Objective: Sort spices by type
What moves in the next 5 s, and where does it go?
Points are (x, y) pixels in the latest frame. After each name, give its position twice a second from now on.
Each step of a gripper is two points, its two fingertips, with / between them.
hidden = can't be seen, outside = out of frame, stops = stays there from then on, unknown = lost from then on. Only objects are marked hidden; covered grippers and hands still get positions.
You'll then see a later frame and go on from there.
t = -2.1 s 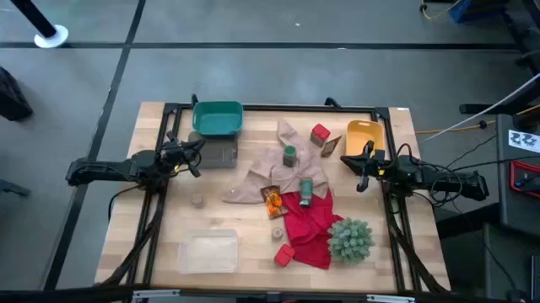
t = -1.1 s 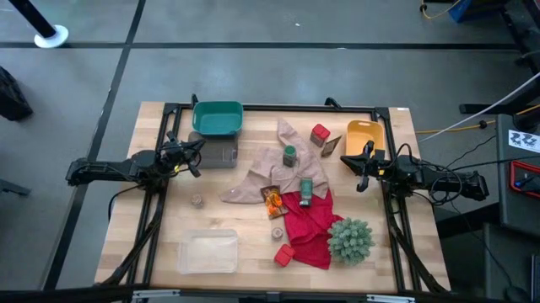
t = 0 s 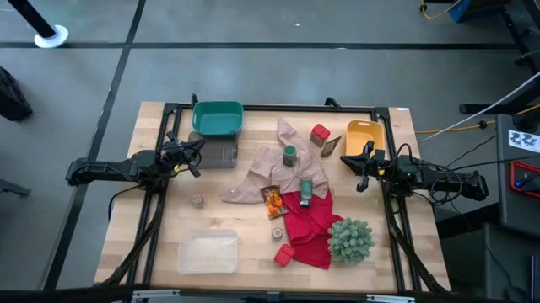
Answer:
brown spice packet: (331, 146) (331, 146) (331, 146) (331, 146) (331, 146) (331, 146) (332, 146) (332, 145) (337, 140) hidden (357, 132)
robot's right gripper: (340, 158)/(341, 157) (343, 154)/(345, 148) (346, 143)/(353, 134) (342, 134)/(349, 125) (337, 136)/(340, 126) (339, 129)/(342, 119) (339, 142)/(338, 132) (338, 143)/(336, 137) (348, 139)/(348, 138) (354, 122)/(354, 122) (368, 126)/(368, 126)

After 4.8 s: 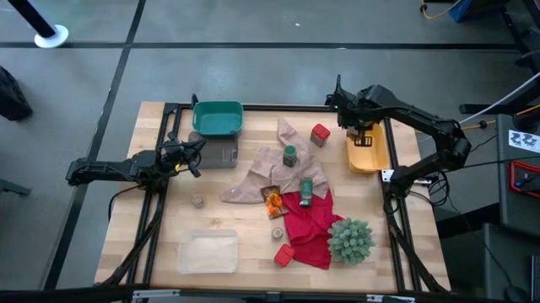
brown spice packet: (356, 130) (359, 135) (361, 136) hidden hidden (368, 135) stops
robot's left gripper: (206, 141)/(206, 141) (206, 141)/(206, 141) (206, 142)/(206, 142) (206, 142)/(206, 142) (204, 140)/(204, 140) (207, 145)/(209, 150) (223, 148)/(224, 155) (255, 167)/(256, 173) (262, 181)/(264, 186) (263, 185)/(264, 191) (262, 186)/(264, 192)
robot's right gripper: (363, 124)/(363, 124) (367, 130)/(367, 130) (368, 133)/(368, 132) (370, 133)/(371, 126) (372, 132)/(374, 125) (366, 123)/(369, 116) (357, 117)/(359, 110) (344, 127)/(347, 121) (341, 129)/(343, 123) stops

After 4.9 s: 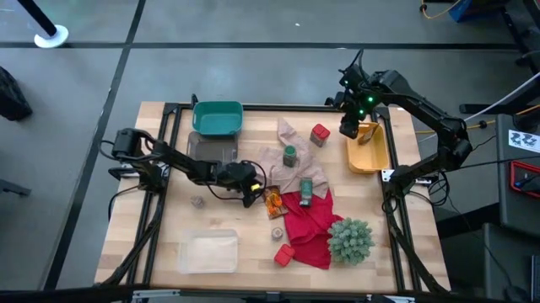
orange and brown spice packet: (273, 202) (275, 204) (275, 206) (275, 208) (277, 210) (278, 210) (277, 211) stops
robot's left gripper: (262, 186)/(264, 192) (264, 189)/(266, 194) (266, 191)/(268, 197) (267, 197)/(267, 197) (272, 195)/(272, 195) stops
robot's right gripper: (340, 129)/(343, 122) (340, 128)/(342, 122) (340, 128)/(342, 122) (340, 128)/(342, 122) (332, 131)/(333, 125) (311, 157)/(309, 151) (293, 181)/(292, 174) (283, 185)/(284, 179) (283, 190)/(284, 184) (283, 201)/(283, 195) (283, 204)/(283, 198)

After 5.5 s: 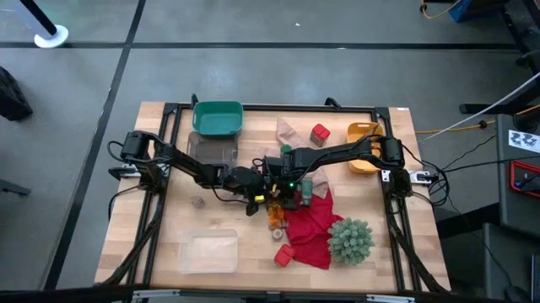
orange and brown spice packet: (275, 214) (277, 206) (279, 199) (286, 182) (303, 166) (330, 154) (357, 141) stops
robot's left gripper: (272, 197)/(272, 197) (273, 194)/(273, 194) (262, 178)/(262, 178) (256, 172)/(256, 172) stops
robot's right gripper: (281, 204)/(281, 201) (283, 200)/(283, 200) (283, 190)/(283, 190) (293, 177)/(293, 177) (305, 156)/(305, 156) (341, 134)/(341, 134) (365, 132)/(365, 132) (371, 135)/(371, 135) (369, 131)/(369, 131) stops

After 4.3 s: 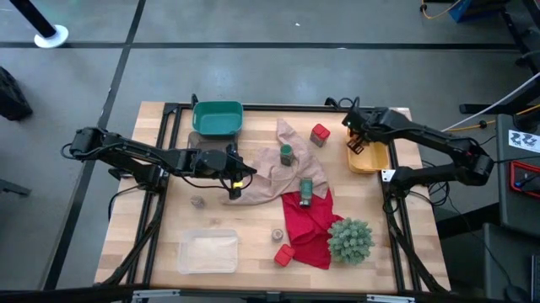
robot's right gripper: (367, 130)/(367, 130) (367, 131)/(367, 130) (367, 132)/(367, 131) (364, 134)/(369, 129) (363, 130)/(370, 123) (334, 135)/(340, 129) (325, 137)/(331, 131) (322, 134)/(328, 128) (319, 137)/(329, 127) (316, 139)/(324, 129) (316, 137)/(322, 129)

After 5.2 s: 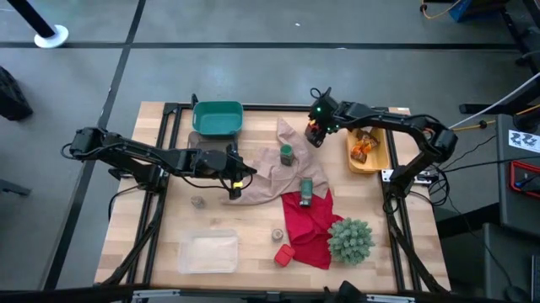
spice jar with red lid: (313, 130) (289, 129) (264, 129) (242, 133) (228, 145) (231, 149) (228, 155) stops
robot's left gripper: (256, 172)/(256, 172) (256, 170)/(256, 170) (244, 159)/(244, 159) (235, 157)/(235, 157) (226, 155)/(226, 155) (225, 156)/(225, 156) (224, 157)/(224, 157) (220, 159)/(222, 164) (191, 184)/(196, 189) (186, 186)/(192, 190) (191, 193)/(197, 197)
robot's right gripper: (313, 132)/(320, 124) (292, 117)/(297, 109) (269, 118)/(274, 108) (242, 136)/(244, 125) (230, 150)/(232, 139) (233, 151)/(235, 140) (233, 151)/(235, 139) (248, 133)/(250, 119) (279, 151)/(280, 136) (288, 182)/(287, 165) (312, 177)/(313, 160)

